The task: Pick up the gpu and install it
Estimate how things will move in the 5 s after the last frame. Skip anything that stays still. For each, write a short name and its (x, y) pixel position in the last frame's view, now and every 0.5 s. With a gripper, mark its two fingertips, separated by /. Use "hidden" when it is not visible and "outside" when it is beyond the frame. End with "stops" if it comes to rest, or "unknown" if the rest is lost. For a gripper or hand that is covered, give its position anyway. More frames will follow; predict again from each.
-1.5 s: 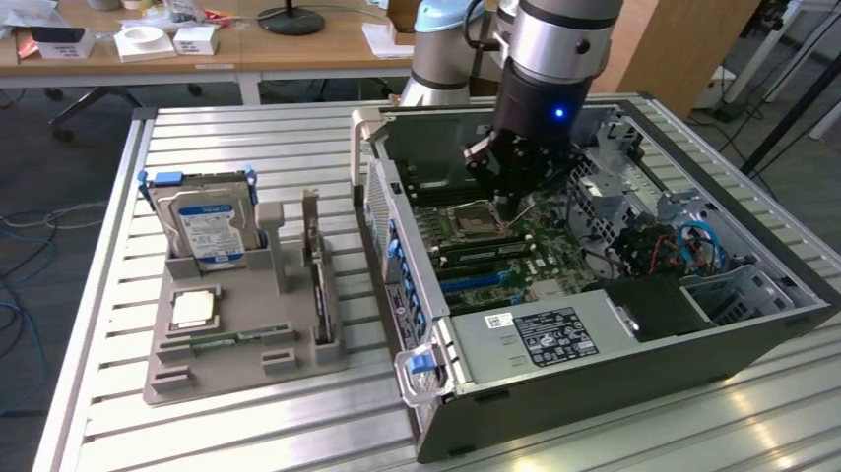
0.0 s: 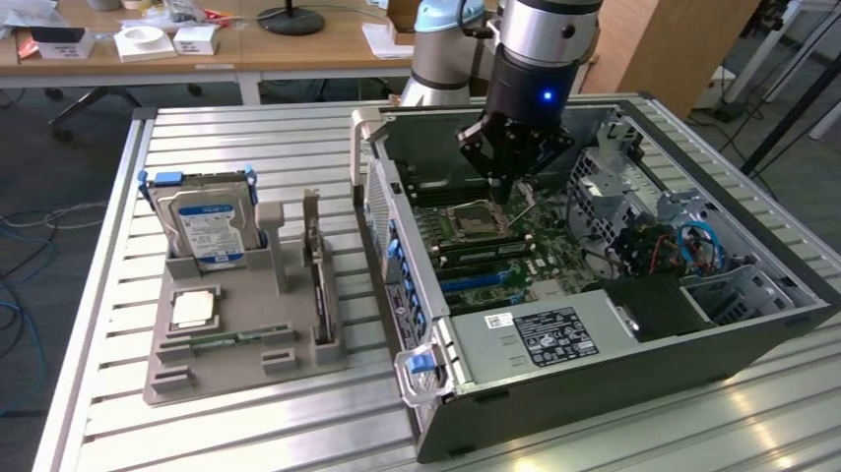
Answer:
gripper: (498, 197)/(498, 197) (499, 197)/(498, 197) (505, 196)/(505, 196) (522, 194)/(522, 194) (538, 192)/(538, 192) (555, 190)/(554, 190) (570, 188)/(570, 188) (571, 182)/(571, 182) (569, 176)/(569, 177) stops

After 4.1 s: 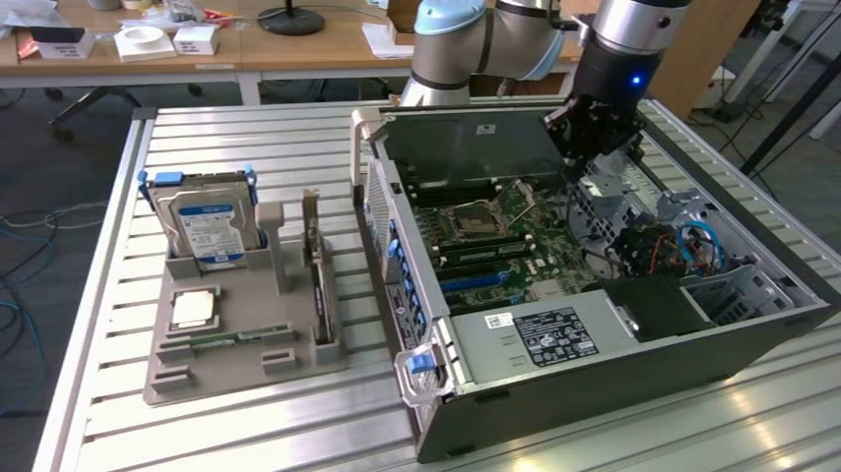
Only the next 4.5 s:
gripper: (569, 176)/(569, 176) (570, 174)/(570, 174) (569, 173)/(569, 173) (563, 170)/(563, 170) (547, 171)/(547, 171) (532, 173)/(532, 173) (517, 175)/(516, 175) (518, 181)/(518, 181) (523, 190)/(522, 190) (529, 200)/(529, 200)

